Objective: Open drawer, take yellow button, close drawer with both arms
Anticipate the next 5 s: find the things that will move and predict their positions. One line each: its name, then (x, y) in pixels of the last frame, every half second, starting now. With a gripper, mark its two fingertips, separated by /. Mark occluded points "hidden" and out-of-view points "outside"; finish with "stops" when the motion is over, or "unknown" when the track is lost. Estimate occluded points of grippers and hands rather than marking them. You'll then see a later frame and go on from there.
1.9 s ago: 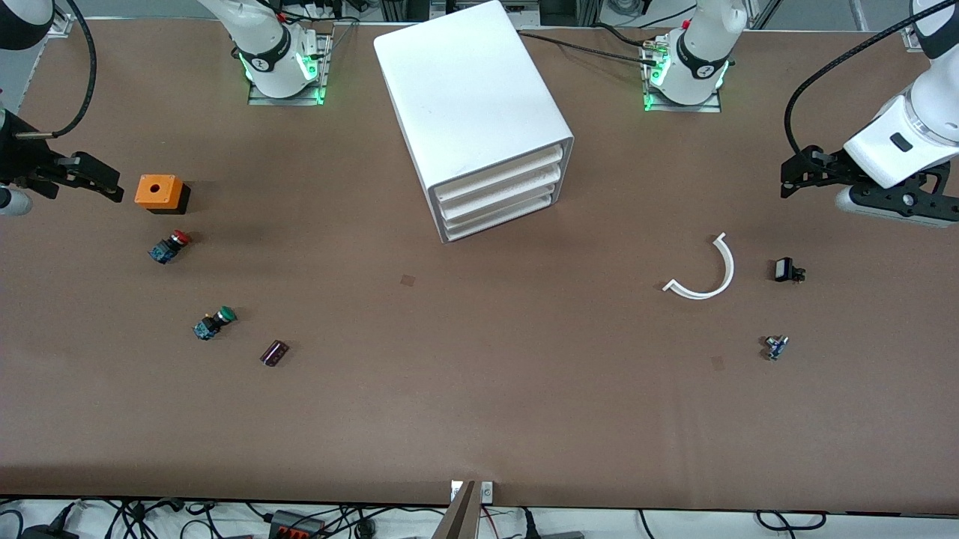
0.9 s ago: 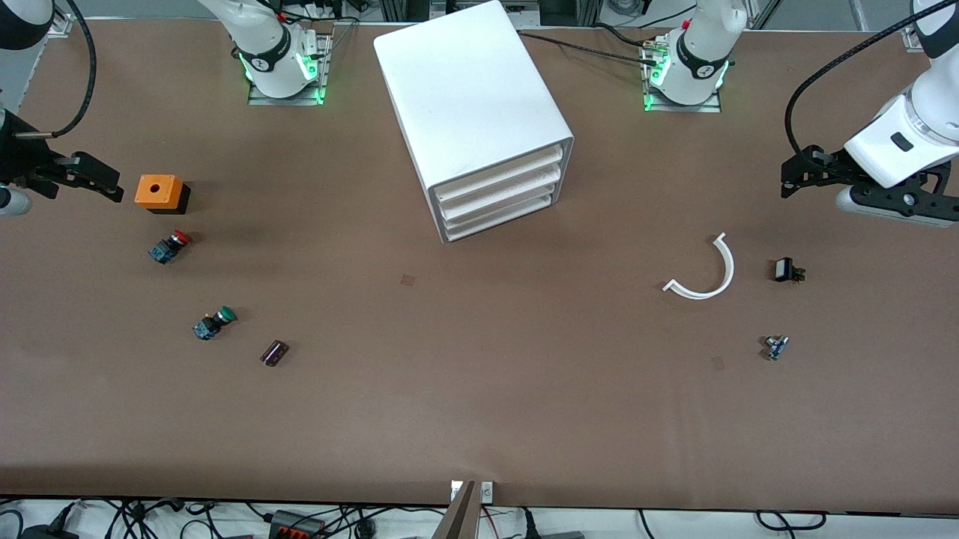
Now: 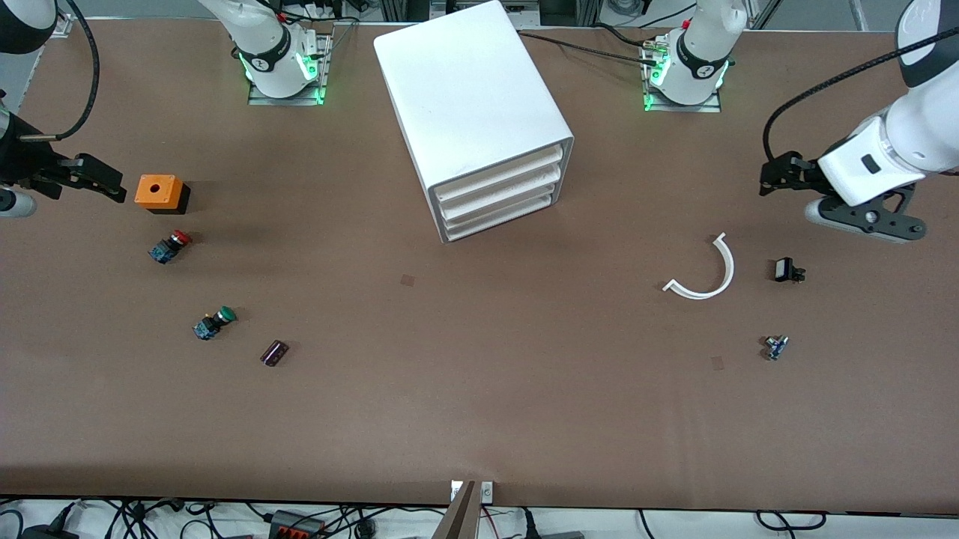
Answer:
white top drawer: (472, 105) (472, 105) (472, 105) (472, 105) (472, 105) (472, 105) (472, 105) (474, 110) (495, 159) (506, 186) (506, 186)
yellow push button: hidden hidden hidden hidden hidden hidden hidden hidden (505, 183) (518, 211) (518, 211)
robot's left gripper: (763, 191)/(819, 205) (685, 172)/(726, 195) (590, 175)/(618, 202) (557, 176)/(574, 202) (542, 165)/(554, 189) (524, 156)/(534, 179) (522, 163)/(525, 168) (527, 169)/(528, 172) (545, 207)/(546, 211) (559, 235)/(560, 238) (560, 235)/(567, 249)
robot's right gripper: (61, 194)/(121, 198) (70, 196)/(129, 199) (117, 210)/(173, 208) (137, 214)/(191, 211) (159, 211)/(211, 211) (224, 202)/(270, 216) (282, 192)/(322, 219) (348, 186)/(383, 220) (377, 188)/(404, 228) (431, 196)/(449, 239) (473, 206)/(486, 250)

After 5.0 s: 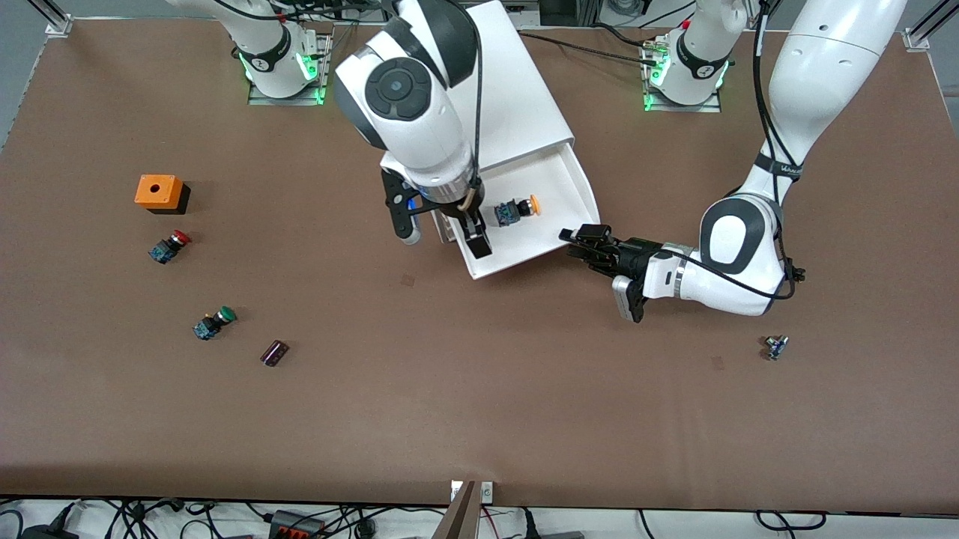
robot's left gripper: (560, 235)/(566, 249) (586, 228)/(601, 250) (621, 226)/(648, 247) (655, 231)/(690, 253) (689, 245)/(732, 269) (706, 256)/(753, 280) (708, 269)/(757, 287) stops
robot's right gripper: (471, 206)/(485, 250) (489, 209)/(502, 251) (491, 204)/(505, 246) (496, 193)/(511, 234) (496, 192)/(510, 233) (496, 198)/(510, 240) (504, 198)/(517, 240) (504, 194)/(517, 236) (503, 194)/(515, 234) (509, 205)/(514, 224) (514, 205)/(520, 224)

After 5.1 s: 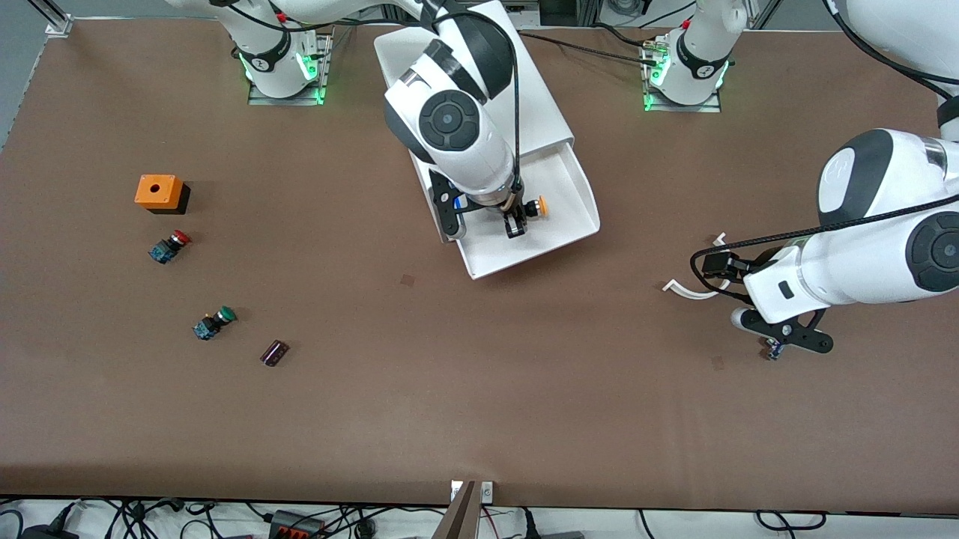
white top drawer: (506, 186) (506, 186) (506, 186) (506, 186) (506, 186) (506, 186) (506, 186) (505, 183) (497, 166) (487, 142) (480, 123)
yellow push button: (526, 211) (505, 234) (429, 253) (352, 268) (320, 270) (292, 269) (298, 265) (311, 266) stops
robot's left gripper: (708, 273)/(758, 289) (707, 275)/(758, 288) (687, 271)/(738, 280) (653, 271)/(705, 271) (608, 289)/(657, 282) (558, 291)/(603, 279) (538, 280)/(581, 267) (525, 269)/(567, 253) (514, 248)/(556, 233) (506, 224)/(548, 212) (499, 207)/(541, 197)
robot's right gripper: (516, 206)/(521, 225) (493, 228)/(498, 248) (417, 252)/(428, 270) (329, 273)/(347, 284) (305, 278)/(324, 283) (278, 279)/(297, 276) (288, 275)/(305, 272) (303, 272)/(320, 268) (303, 280)/(324, 275) (265, 279)/(309, 275) (202, 276)/(253, 274)

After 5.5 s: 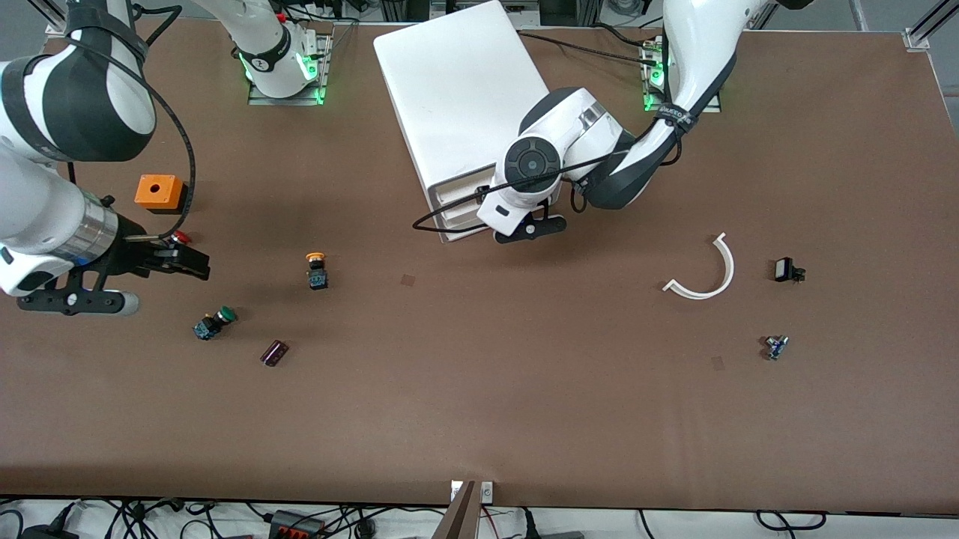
robot's left gripper: (493, 196)/(535, 186) (493, 193)/(536, 184) (515, 213)/(559, 204) (617, 255)/(666, 255) (695, 257)/(751, 268) (768, 232)/(828, 244) (789, 204)/(851, 217) (799, 205)/(861, 217) (799, 201)/(861, 211) stops
robot's right gripper: (150, 272)/(205, 274) (105, 267)/(161, 274) (23, 241)/(82, 247) (51, 219)/(108, 223) (63, 203)/(119, 207) (63, 198)/(119, 202) (61, 196)/(117, 200) (60, 196)/(116, 200) (64, 196)/(121, 200) stops

